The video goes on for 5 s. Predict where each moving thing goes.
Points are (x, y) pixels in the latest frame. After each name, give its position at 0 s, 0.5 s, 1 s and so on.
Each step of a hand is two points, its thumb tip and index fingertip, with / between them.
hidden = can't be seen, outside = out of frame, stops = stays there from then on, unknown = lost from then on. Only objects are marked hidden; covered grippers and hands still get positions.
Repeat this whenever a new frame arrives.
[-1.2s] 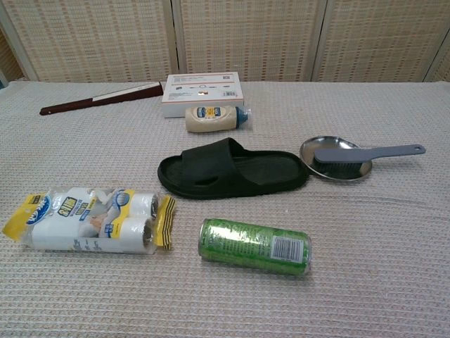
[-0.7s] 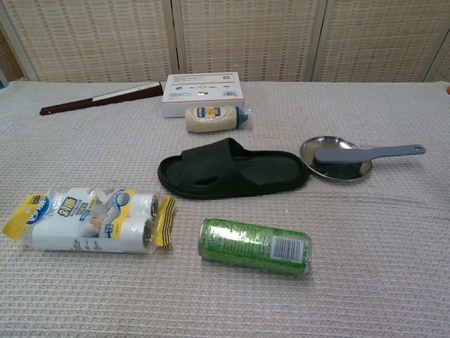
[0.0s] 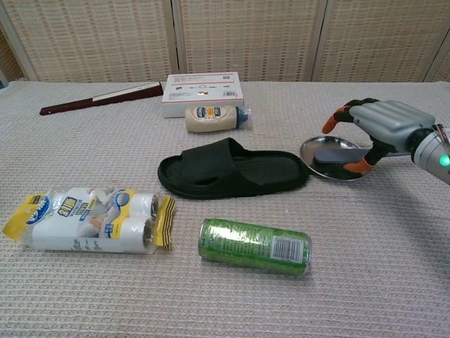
grey long-handled brush: (362, 156) (363, 158) (362, 157) (355, 150) (325, 138) (294, 146) (280, 160) (277, 164) (270, 165) (269, 164) (277, 161)
black slipper: (231, 171) (231, 171) (231, 171) (231, 171) (231, 171) (231, 171) (230, 171) (226, 169) (219, 167) (218, 166) (224, 166)
robot hand: (346, 167)/(325, 131) (340, 172)/(330, 149) (338, 170)/(333, 148) (330, 159)/(327, 136) (303, 151)/(294, 128) (285, 164)/(266, 142) (272, 176)/(252, 156) (270, 178)/(249, 159) (262, 180)/(241, 161) (260, 180)/(240, 159) (269, 177)/(248, 157)

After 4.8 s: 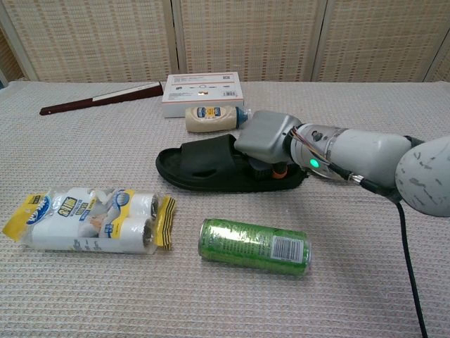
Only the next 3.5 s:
grey long-handled brush: (283, 161) (264, 163) (288, 139) (360, 140) (365, 151) (362, 146) (355, 149) (355, 149)
black slipper: (228, 166) (215, 165) (229, 166) stops
robot hand: (276, 176)/(254, 156) (255, 179)/(236, 158) (276, 154)/(255, 137) (347, 154)/(327, 135) (349, 165)/(326, 143) (340, 160)/(304, 132) (345, 165)/(304, 131) outside

